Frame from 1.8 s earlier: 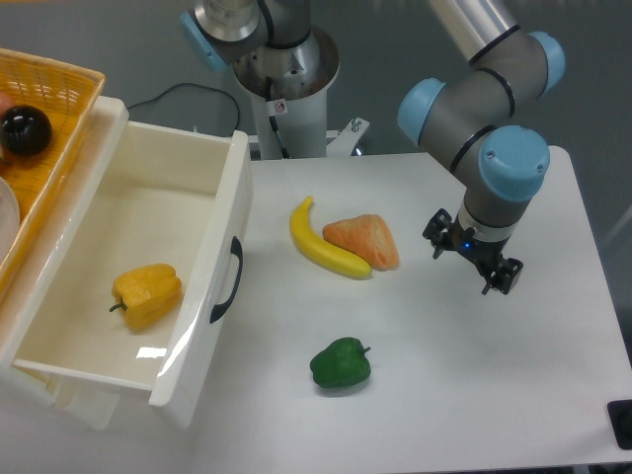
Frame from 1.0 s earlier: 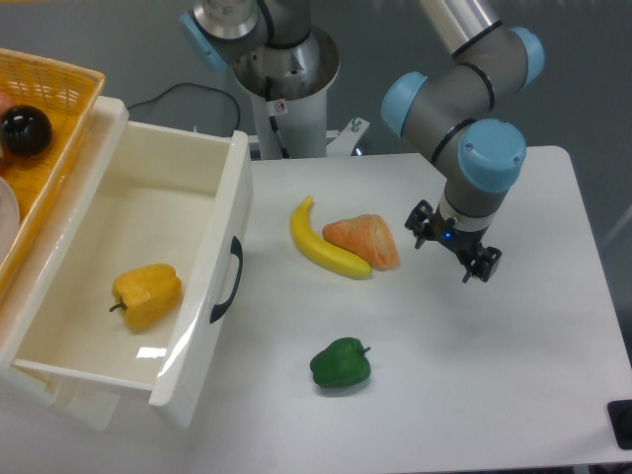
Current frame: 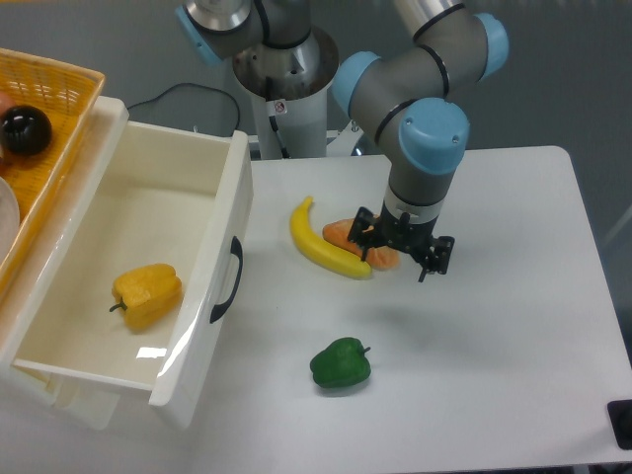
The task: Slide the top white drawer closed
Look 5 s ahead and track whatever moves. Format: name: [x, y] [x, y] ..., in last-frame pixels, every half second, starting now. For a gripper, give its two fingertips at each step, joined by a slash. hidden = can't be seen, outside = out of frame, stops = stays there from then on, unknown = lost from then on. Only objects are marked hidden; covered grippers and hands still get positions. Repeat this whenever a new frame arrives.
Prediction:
white drawer with black handle: [138, 265] [138, 265] [138, 265] [138, 265] [138, 265] [138, 265] [134, 264] [130, 264] [123, 264] [113, 263] [105, 262]
yellow bell pepper: [147, 295] [147, 295] [147, 295] [147, 295] [147, 295] [147, 295] [143, 295] [139, 294] [132, 293] [121, 292] [111, 291]
glossy black ball: [26, 130] [26, 130] [26, 130] [26, 130] [26, 130] [26, 130] [22, 130] [19, 130] [14, 129] stops
gripper: [419, 277]/[367, 258] [362, 294]/[325, 281] [299, 300]/[274, 289] [287, 285]/[269, 277] [279, 284]/[277, 283] [256, 284]/[255, 283] [252, 278]/[251, 278] [242, 277]/[241, 277] [233, 275]/[231, 275] [219, 273]/[218, 272] [210, 269]/[208, 268]

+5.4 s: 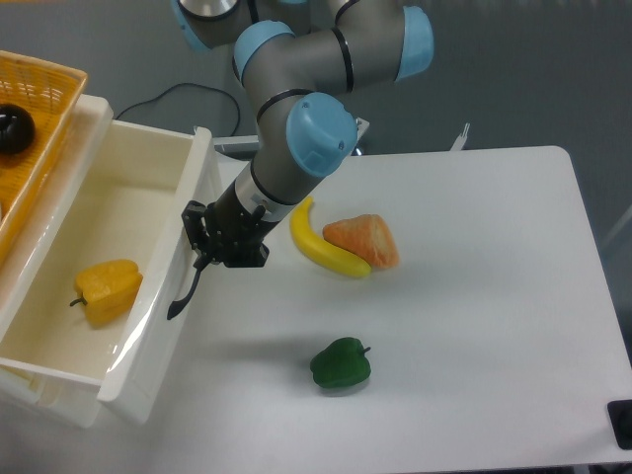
white drawer with black handle: [101, 262] [96, 261] [96, 261] [96, 261] [96, 261] [91, 260] [83, 257] [74, 255] [62, 252] [47, 249] [32, 247]
yellow bell pepper: [108, 291] [103, 290] [103, 289] [103, 289] [103, 289] [97, 288] [88, 285] [78, 283] [66, 280] [50, 277] hidden
gripper: [199, 264]/[197, 263] [192, 260]/[191, 259] [204, 265]/[202, 264] [226, 276]/[224, 275] [214, 279]/[212, 278] [205, 276]/[203, 275] [193, 273]/[191, 272] [178, 269]/[177, 268] [165, 264]/[163, 263] [146, 260]/[144, 259] [133, 256]/[131, 255]

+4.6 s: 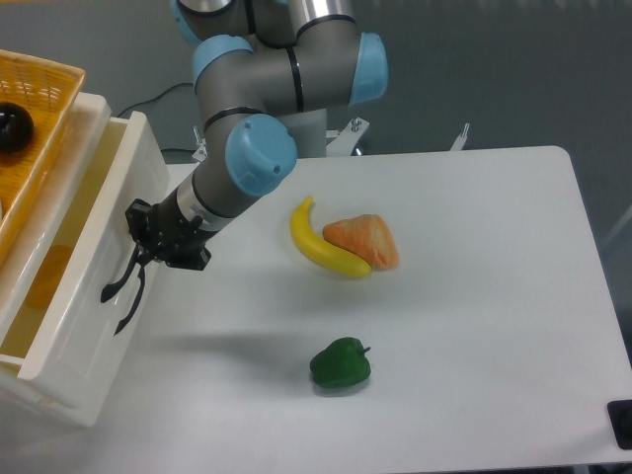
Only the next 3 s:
white drawer with black handle: [43, 248] [29, 246] [16, 246] stops
gripper: [145, 260]/[143, 258] [129, 255]/[126, 254] [113, 256]/[111, 254] [121, 269]/[104, 255] [225, 293]/[174, 258] [383, 293]/[328, 264] [509, 269]/[470, 229]

